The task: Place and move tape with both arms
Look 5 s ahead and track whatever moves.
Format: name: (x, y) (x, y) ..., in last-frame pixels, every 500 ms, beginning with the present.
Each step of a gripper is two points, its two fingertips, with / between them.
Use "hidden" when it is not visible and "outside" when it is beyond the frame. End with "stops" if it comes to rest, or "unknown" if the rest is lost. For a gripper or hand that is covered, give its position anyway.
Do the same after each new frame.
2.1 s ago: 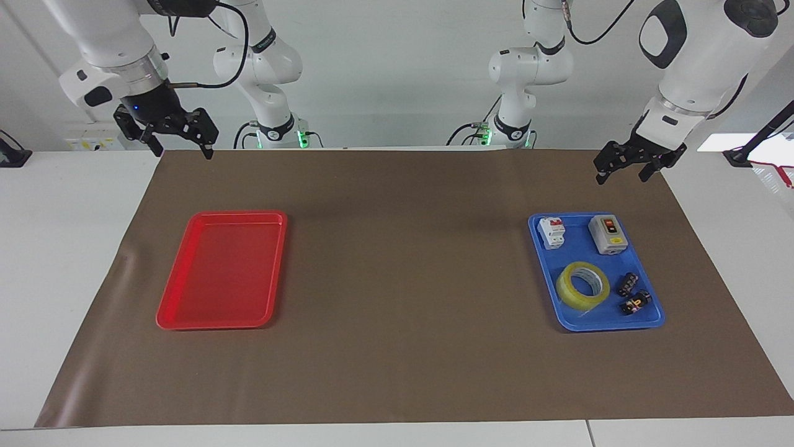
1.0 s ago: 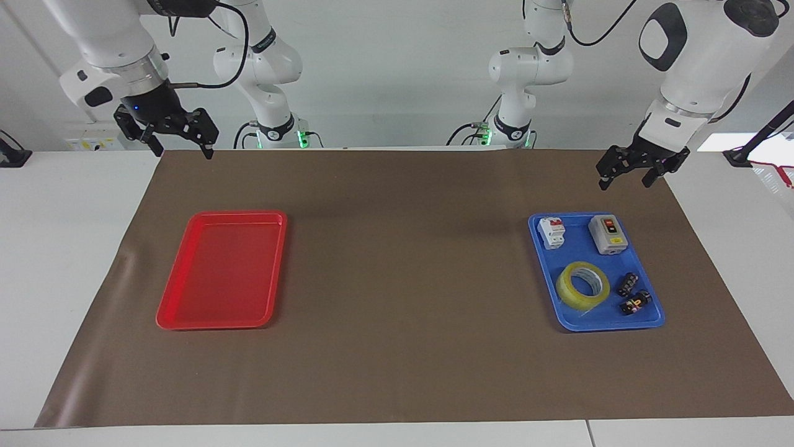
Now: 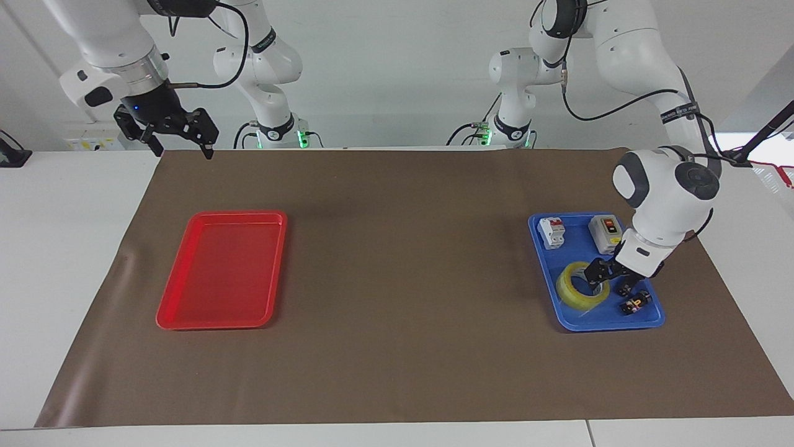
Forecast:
yellow tape roll: (583, 286) (583, 286) (583, 286) (584, 284) (537, 273) (453, 264) (403, 259) stops
robot's left gripper: (595, 285)/(631, 282) (588, 291)/(621, 288) (596, 292)/(613, 290) (605, 282)/(613, 282) (565, 271)/(574, 270) (448, 257)/(455, 255) (416, 257)/(424, 255) (410, 257)/(428, 253) (460, 241)/(495, 234) (558, 219)/(595, 213) (618, 182)/(656, 180)
robot's right gripper: (161, 152)/(208, 155) (161, 152)/(208, 155) (161, 152)/(208, 155) (161, 152)/(208, 155) (161, 152)/(208, 155) (161, 152)/(208, 155) (161, 152)/(208, 155) (161, 152)/(208, 155) (161, 152)/(208, 155) (208, 172)/(255, 170) (324, 225)/(366, 224)

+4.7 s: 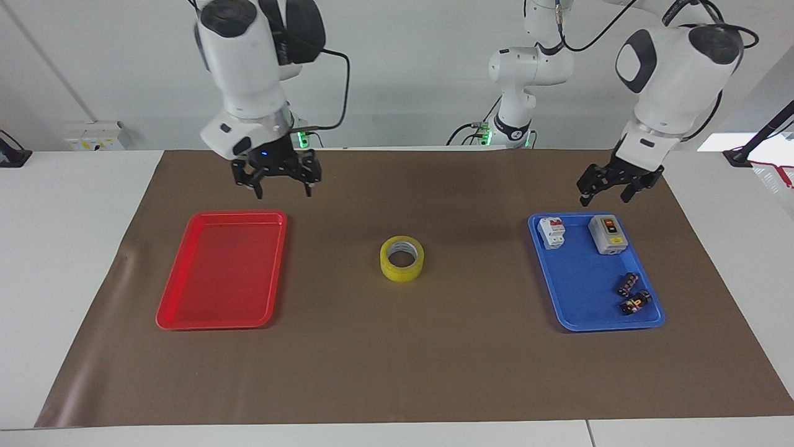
yellow tape roll: (402, 258) (402, 258) (402, 258) (402, 258) (402, 258) (396, 257) (322, 249) (256, 254) (226, 261) stops
robot's left gripper: (590, 201)/(628, 197) (614, 181)/(652, 178) stops
robot's right gripper: (266, 197)/(311, 195) (337, 240)/(377, 237) (368, 260)/(402, 254) (367, 267)/(399, 260) (371, 269)/(395, 264) (376, 267)/(383, 265) (303, 254)/(312, 254) (218, 265)/(227, 264) (198, 270)/(207, 269) (205, 272)/(213, 271) (204, 273)/(216, 271)

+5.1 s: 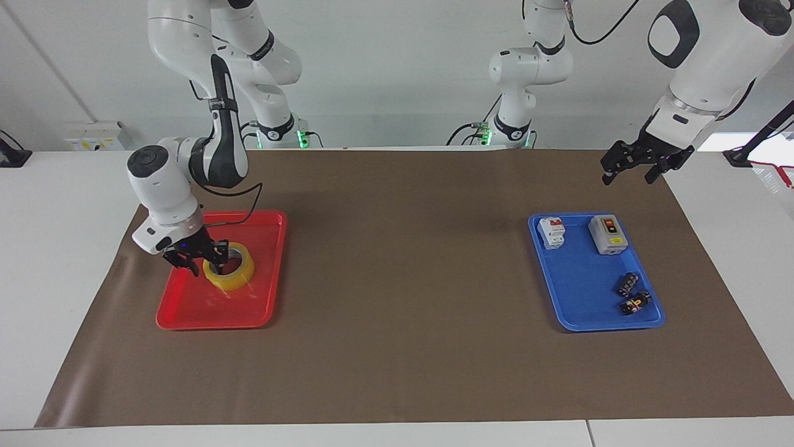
robot's right gripper: (197, 274)/(218, 272) (182, 246)/(225, 248) (151, 169)/(197, 176) (153, 152)/(198, 159) (168, 149)/(214, 154) (169, 149)/(216, 153) (161, 145)/(208, 149) stops

